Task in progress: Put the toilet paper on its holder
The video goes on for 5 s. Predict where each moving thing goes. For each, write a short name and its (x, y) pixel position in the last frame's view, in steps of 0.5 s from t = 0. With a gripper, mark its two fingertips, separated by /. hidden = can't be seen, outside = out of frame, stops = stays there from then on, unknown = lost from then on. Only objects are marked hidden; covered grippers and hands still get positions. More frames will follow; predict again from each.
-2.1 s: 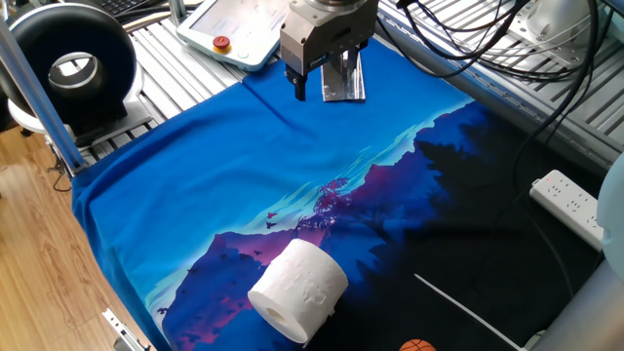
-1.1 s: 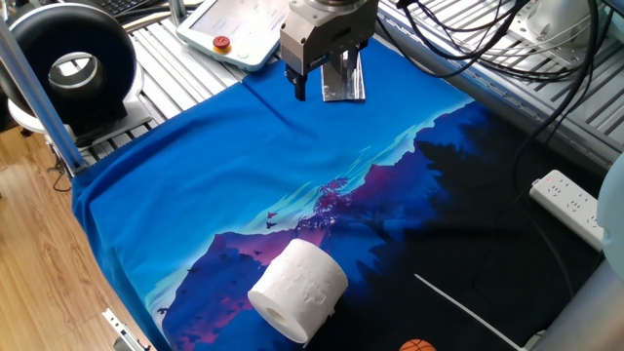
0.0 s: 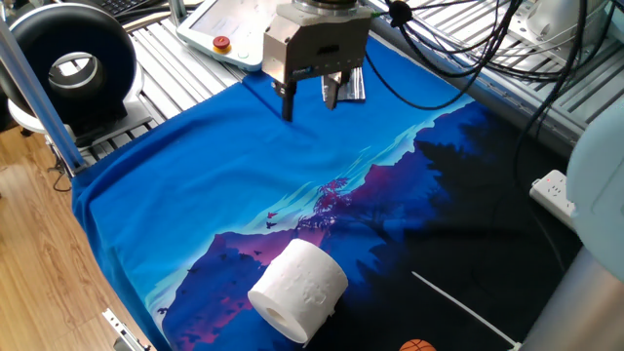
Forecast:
gripper: (310, 115)/(314, 114) (329, 124)/(332, 122) (335, 117)/(338, 115) (327, 112)/(330, 110) (324, 111)/(327, 109) (323, 111)/(325, 109) (325, 112)/(328, 110) (338, 113)/(341, 111) (351, 107)/(353, 105) (342, 111)/(344, 108) (301, 118)/(304, 116)

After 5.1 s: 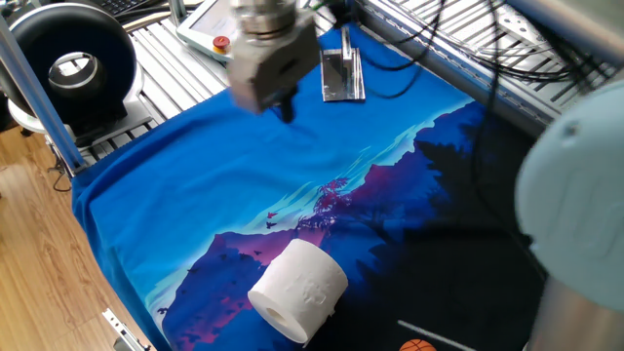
gripper: (291, 121)/(293, 119) (254, 160)/(257, 158) (250, 194)/(254, 191) (255, 217)/(258, 214) (268, 223)/(271, 220) (267, 216)/(270, 213) (268, 210)/(270, 207) (252, 230)/(260, 220) (223, 264)/(253, 234) (227, 275)/(273, 223) (245, 273)/(288, 222)

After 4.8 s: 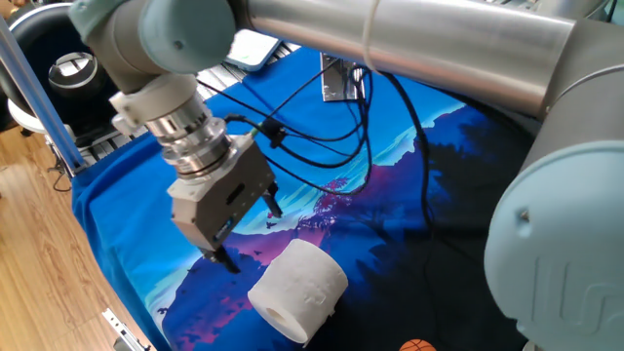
gripper: (239, 269)/(282, 217) (248, 281)/(294, 232) (249, 287)/(297, 238) (253, 288)/(299, 238) (248, 291)/(295, 242) (255, 284)/(291, 245) (258, 283)/(293, 243) (248, 285)/(291, 234) (246, 286)/(290, 235) (255, 286)/(297, 235) (255, 282)/(290, 241)

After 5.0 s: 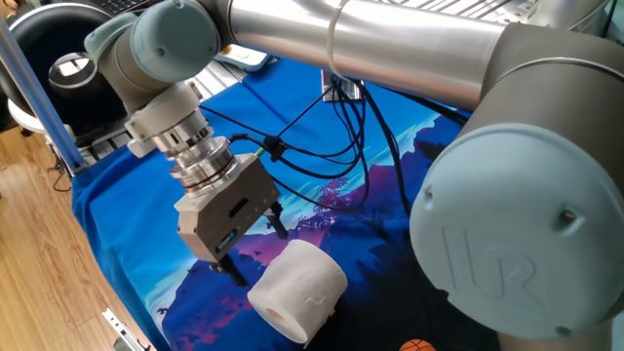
gripper: (253, 281)/(288, 241) (243, 275)/(278, 235) (240, 270)/(274, 230) (215, 269)/(249, 232) (205, 268)/(240, 233) (203, 265)/(238, 229) (224, 271)/(259, 233) (233, 277)/(268, 239) (217, 271)/(251, 235) (221, 272)/(256, 236) (241, 284)/(284, 236)

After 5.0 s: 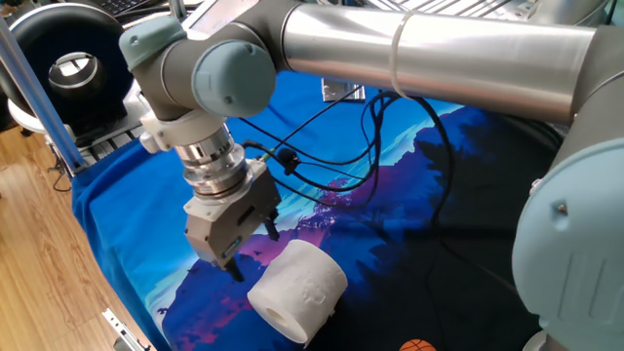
gripper: (240, 283)/(282, 236) (236, 283)/(280, 236) (240, 285)/(285, 238) (245, 289)/(291, 241) (249, 293)/(295, 244) (259, 291)/(296, 251) (264, 291)/(300, 251) (259, 295)/(305, 245) (258, 293)/(308, 245) (262, 288)/(311, 239) (264, 289)/(314, 240)

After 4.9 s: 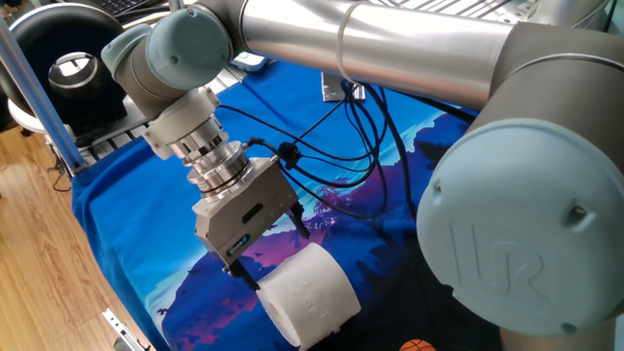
gripper: (264, 288)/(314, 239) (270, 285)/(312, 247) (274, 282)/(315, 244) (257, 286)/(312, 243) (264, 272)/(320, 233) (262, 267)/(322, 232) (257, 269)/(319, 237) (260, 272)/(322, 240) (269, 272)/(321, 246) (273, 273)/(323, 248) (265, 276)/(325, 246)

